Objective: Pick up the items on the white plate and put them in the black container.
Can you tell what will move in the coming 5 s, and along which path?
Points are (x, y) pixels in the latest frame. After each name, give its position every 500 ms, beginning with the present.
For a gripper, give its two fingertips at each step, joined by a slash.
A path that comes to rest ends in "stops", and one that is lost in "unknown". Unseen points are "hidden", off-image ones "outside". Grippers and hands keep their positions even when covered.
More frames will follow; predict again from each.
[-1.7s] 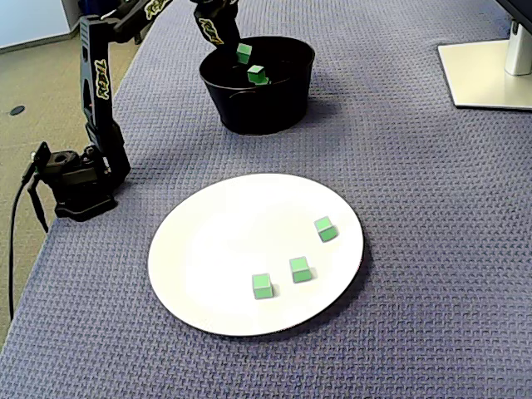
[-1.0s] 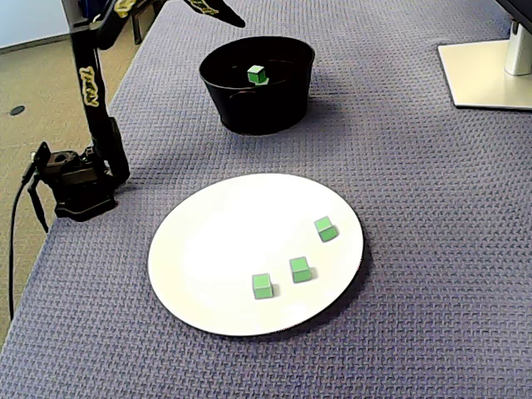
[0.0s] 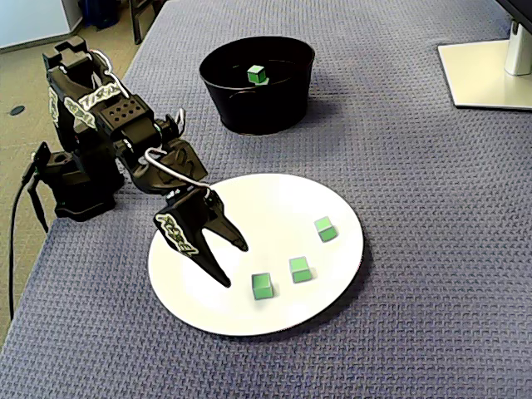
small green cube: (263, 286) (263, 286) (263, 286) (263, 286) (258, 292) (255, 214) (256, 79) hidden hidden (261, 54) hidden
gripper: (232, 288)/(257, 265) (255, 296)/(279, 272) (258, 303)/(284, 279) (255, 307)/(280, 285) (254, 310)/(264, 300) (254, 307)/(257, 304) (256, 129)/(259, 126) outside (249, 25)/(251, 23) (257, 69)/(263, 65) (248, 36)/(276, 10)

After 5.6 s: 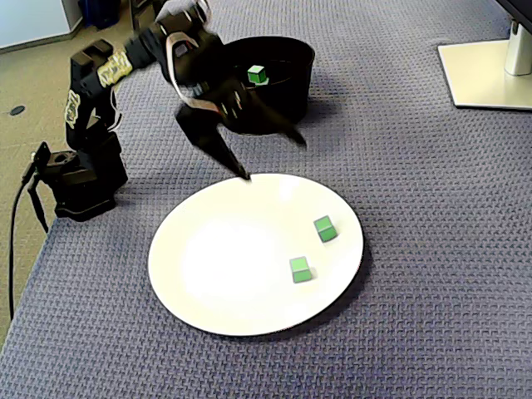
small green cube: (300, 269) (300, 269) (300, 269) (298, 270) (298, 269) (284, 227) (261, 155) (243, 98) hidden (257, 42) hidden
gripper: (248, 185)/(290, 171) (264, 256)/(305, 245) (262, 292)/(298, 283) (269, 290)/(304, 280) (272, 282)/(298, 274) (274, 285)/(281, 283) (266, 273)/(269, 272) (238, 57)/(240, 54) outside (265, 19)/(263, 18) (270, 56)/(262, 42)

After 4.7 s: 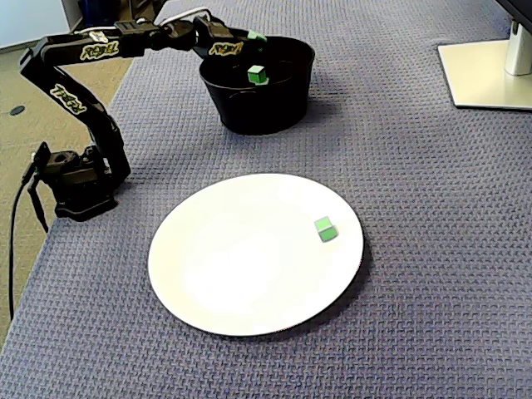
small green cube: (326, 229) (326, 229) (326, 229) (326, 229) (326, 229) (326, 229) (326, 229) (325, 229) (323, 231) (326, 197) (331, 162)
gripper: (268, 42)/(267, 41) (276, 59)/(271, 42) (298, 142)/(301, 127) (305, 207)/(318, 185) (314, 240)/(326, 220) (321, 238)/(331, 219) (328, 245)/(336, 227) (327, 248)/(332, 239) (332, 242)/(333, 240) (336, 239)/(337, 236) (320, 78)/(321, 74)

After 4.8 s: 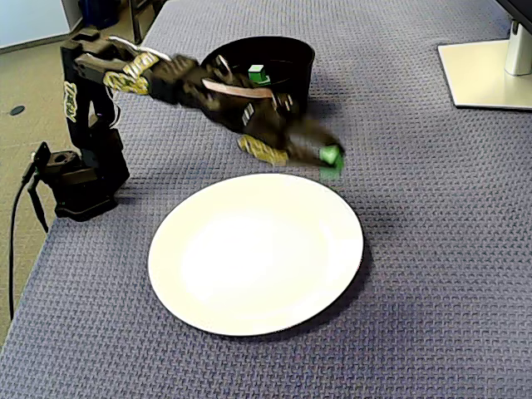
small green cube: (331, 162) hidden hidden (240, 37) hidden hidden hidden hidden hidden hidden hidden
small green cube: (257, 73) (257, 73) (257, 73) (258, 74) (265, 81) stops
gripper: (341, 174)/(342, 171) outside (240, 8)/(241, 5) (244, 45)/(245, 42) (236, 47)/(245, 22) (252, 33)/(255, 19) (240, 96)/(240, 96) (185, 175)/(185, 175) (167, 182)/(168, 180) stops

